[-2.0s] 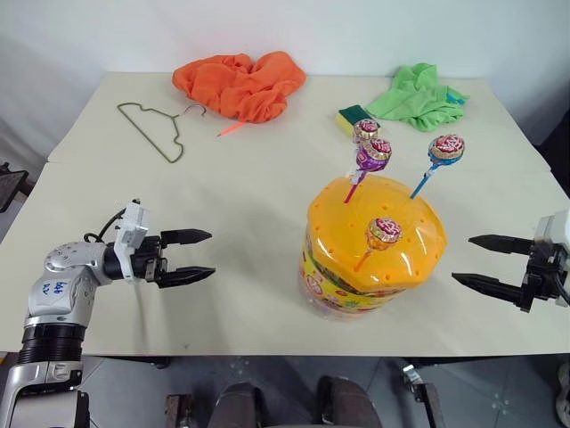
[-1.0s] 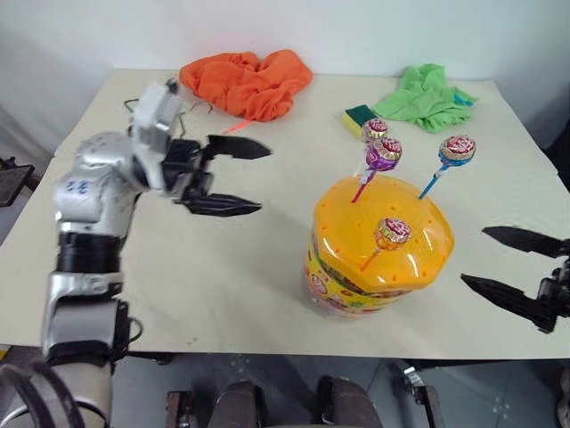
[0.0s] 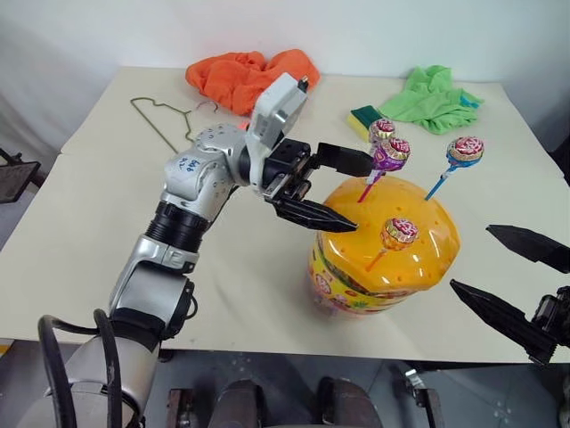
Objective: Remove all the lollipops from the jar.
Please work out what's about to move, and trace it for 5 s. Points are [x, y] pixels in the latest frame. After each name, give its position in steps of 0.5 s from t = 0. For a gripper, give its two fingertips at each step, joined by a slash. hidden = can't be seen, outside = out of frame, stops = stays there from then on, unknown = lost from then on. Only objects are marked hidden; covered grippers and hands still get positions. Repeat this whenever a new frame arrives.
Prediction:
purple lollipop: [386, 165] [386, 165] [342, 116] [291, 53] [254, 110] [217, 167] [199, 198] hidden hidden hidden [195, 200]
white lollipop: [378, 142] [378, 142] [373, 142] [369, 142] [373, 142] [376, 142] [382, 142] [379, 142] [378, 127] [381, 90] [248, 125]
orange lollipop: [395, 241] [395, 241] [395, 244] [395, 243] [398, 243] [402, 243] [406, 242] [403, 242] [396, 239] [384, 231] [385, 229]
left gripper: [379, 168]/[358, 227] [387, 186]/[379, 203] [344, 138]/[342, 144] [294, 76]/[293, 80] [260, 118]/[261, 123] [226, 161]/[229, 166] [242, 145]/[260, 178] [341, 132]/[343, 176] [388, 125]/[385, 159] [390, 105]/[388, 116] [254, 136]/[254, 141]
right gripper: [486, 228]/[450, 281] [497, 227]/[458, 280] [501, 223]/[465, 282] [503, 218]/[474, 284] [492, 213]/[465, 275] [481, 207]/[455, 265] [482, 203]/[455, 259] [505, 210]/[468, 266] [520, 212]/[478, 268] [523, 208]/[481, 265] [512, 207]/[483, 277]

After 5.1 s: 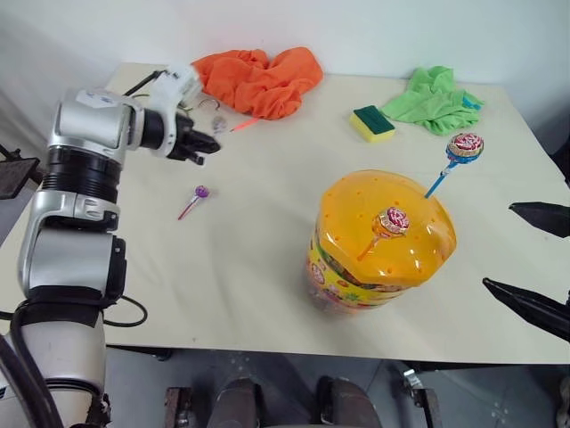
white lollipop: [215, 136] [126, 190] [98, 229] [93, 229] hidden [95, 229] [99, 227] [98, 228] [96, 228] hidden hidden
orange lollipop: [387, 229] [384, 229] [382, 229] [387, 229] [387, 229] [385, 230] [378, 231] [372, 193] [332, 114] [235, 167] [223, 220]
blue lollipop: [458, 160] [455, 159] [453, 159] [458, 160] [458, 160] [458, 160] [460, 161] [470, 167] stops
left gripper: [220, 144]/[220, 149] [137, 196]/[141, 201] [110, 211]/[121, 219] [165, 133]/[198, 176] [320, 155]/[295, 215] [376, 211]/[338, 268] [378, 227]/[362, 259] [374, 195]/[372, 202] [336, 115]/[335, 121] [240, 163]/[239, 167] [227, 208]/[230, 216]
right gripper: [509, 207]/[483, 280] [468, 213]/[450, 283] [469, 202]/[450, 266] [474, 199]/[455, 263] [481, 206]/[459, 269] [482, 214]/[458, 282] [472, 235]/[449, 317] [500, 251]/[478, 331] [534, 265]/[518, 344] [544, 258]/[531, 335] [547, 236]/[530, 308]

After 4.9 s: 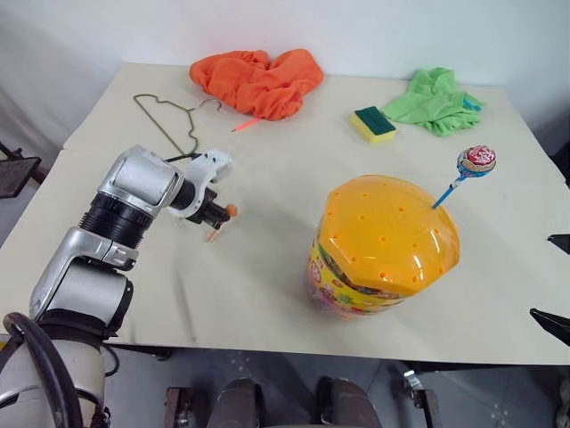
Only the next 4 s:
orange lollipop: [224, 219] [218, 221] [213, 217] hidden hidden hidden hidden [210, 216] [206, 218]
blue lollipop: [469, 170] [469, 170] [465, 170] [469, 167] [490, 161] [556, 165] [510, 261] [487, 269] [487, 266]
left gripper: [229, 213]/[228, 218] [221, 190]/[239, 209] [263, 146]/[260, 187] [281, 147]/[268, 198] [286, 159]/[271, 210] [277, 161]/[264, 208] [262, 178]/[250, 222] [250, 186]/[244, 223] [234, 198]/[233, 230]
right gripper: [547, 238]/[530, 310] [548, 230]/[529, 301] [520, 183]/[495, 245] [468, 170]/[453, 207] [444, 168]/[439, 174] outside [501, 262]/[500, 266] [521, 247]/[482, 250] [446, 267]/[426, 309]

